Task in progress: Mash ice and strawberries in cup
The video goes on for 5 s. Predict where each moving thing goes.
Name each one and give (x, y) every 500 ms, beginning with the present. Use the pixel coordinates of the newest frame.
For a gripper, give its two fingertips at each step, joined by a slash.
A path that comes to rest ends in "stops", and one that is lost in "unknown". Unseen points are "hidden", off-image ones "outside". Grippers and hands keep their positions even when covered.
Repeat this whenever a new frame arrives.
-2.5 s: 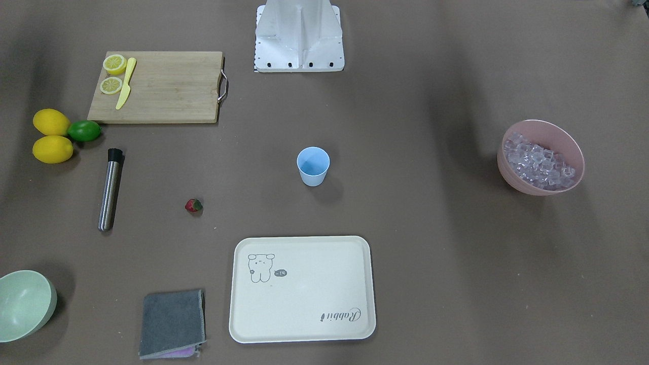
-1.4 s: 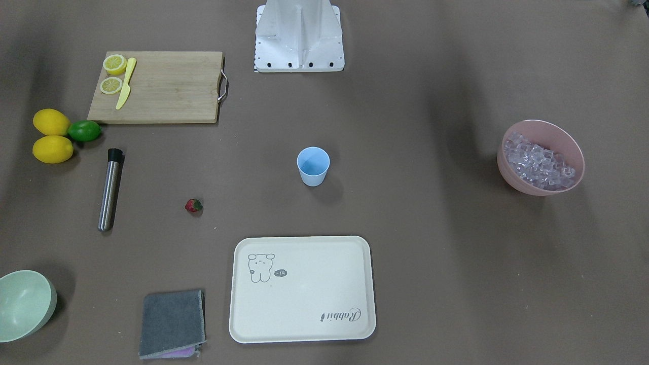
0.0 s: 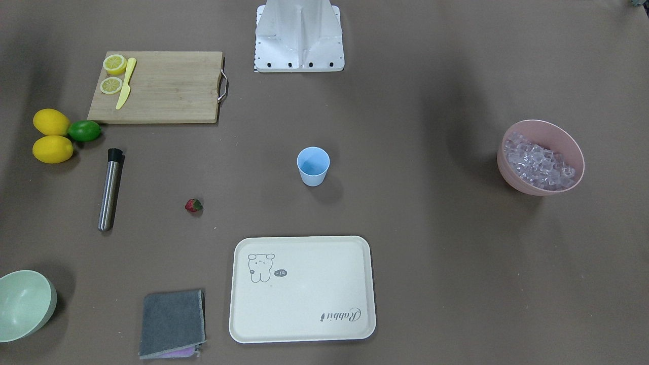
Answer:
robot's left gripper: outside outside (638, 139)/(602, 129) (582, 152)/(547, 146) (565, 152)/(531, 147) (561, 154)/(529, 151) (559, 156)/(527, 152) (557, 157)/(525, 152) (556, 157)/(525, 153) stops

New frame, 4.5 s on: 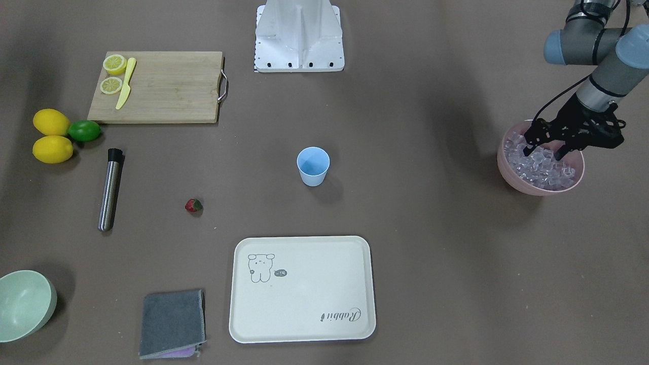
clear ice cube: (537, 154) (537, 154) (536, 154) (535, 154) (524, 156) (513, 159) (485, 161) (435, 162) (373, 158) (325, 153) (317, 155)
robot's left gripper: (554, 158)/(525, 154) (552, 159)/(526, 156) (542, 160)/(531, 158) (539, 157)/(532, 155) (536, 153)/(529, 151) (529, 155)/(521, 153) (495, 162)/(488, 160) (446, 163)/(440, 161) (373, 158)/(366, 157) (318, 150)/(310, 149) (318, 159)/(310, 158)

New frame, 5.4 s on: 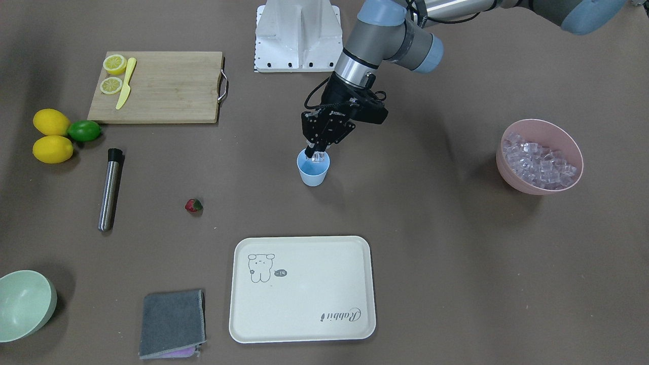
clear ice cube: (317, 157) (315, 164) (312, 171) stops
robot's left gripper: (316, 157)/(309, 157) (324, 155)/(301, 153) (335, 150)/(304, 146) (399, 138)/(365, 132) (500, 145)/(463, 135) (549, 145)/(512, 134) (557, 146)/(524, 136) (549, 150)/(526, 144) (545, 154)/(525, 148) (541, 153)/(524, 149) (535, 151)/(527, 149)

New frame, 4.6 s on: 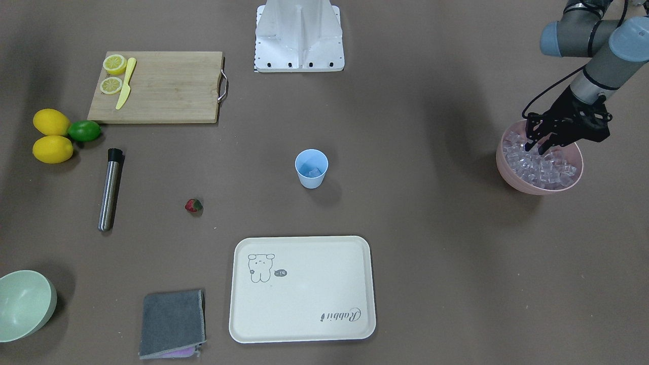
clear ice cube: (529, 150) (528, 149) (528, 148) (509, 151) (485, 155) (448, 157) (374, 154) (323, 152) (311, 158) (311, 167) (311, 167)
robot's left gripper: (540, 153)/(525, 149) (534, 151)/(527, 149) (531, 149)/(524, 147) (533, 153)/(525, 150) (509, 160)/(502, 157) (459, 162)/(453, 160) (381, 159)/(375, 157) (325, 151)/(318, 149) (314, 155)/(307, 153) (324, 156)/(302, 151) (348, 147)/(314, 139)

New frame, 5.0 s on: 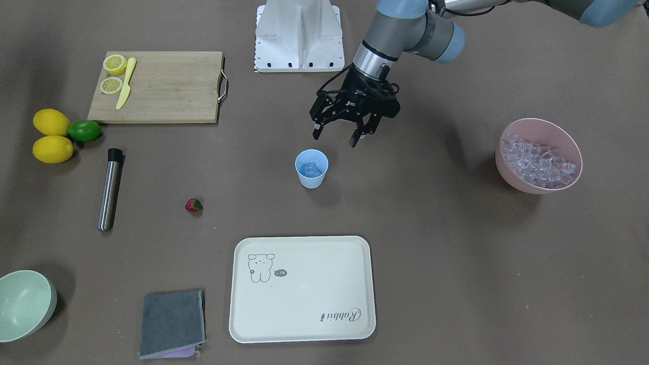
red strawberry: (194, 205) (194, 205) (194, 205) (194, 205) (194, 205) (194, 205) (194, 205) (194, 205) (194, 205) (194, 205) (222, 195)
robot's left gripper: (350, 146)/(316, 139) (412, 126)/(374, 121) (537, 118)/(492, 113) (648, 106)/(600, 103) outside outside outside outside outside stops
robot's right gripper: outside outside (23, 108)/outside (131, 131)/(88, 130) (175, 150)/(133, 148) (195, 170)/(156, 170) (201, 193)/(164, 193) (203, 201)/(169, 200) (207, 204)/(177, 203) (206, 207)/(185, 207) (213, 204)/(199, 205)

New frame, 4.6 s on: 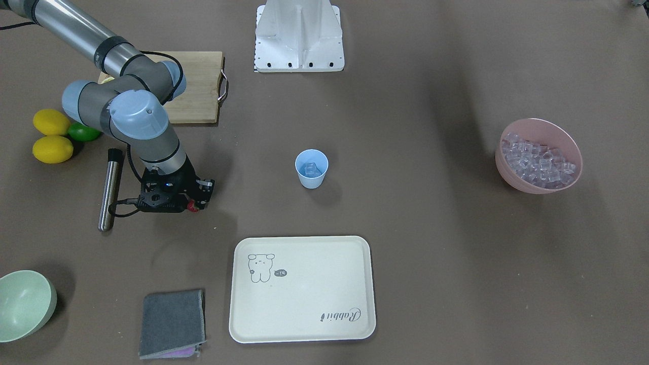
red strawberry: (194, 205) (230, 193) (266, 180) (302, 168) (308, 169) (311, 170) stops
robot's right gripper: (205, 207)/(187, 207) (219, 203)/(205, 205) (269, 186)/(255, 190) (312, 168)/(298, 174) (323, 162)/(309, 168) (331, 152)/(307, 162) (327, 148)/(291, 162) (290, 156)/(251, 162) (214, 172)/(170, 176) (144, 194)/(99, 200) (126, 209)/(84, 214)

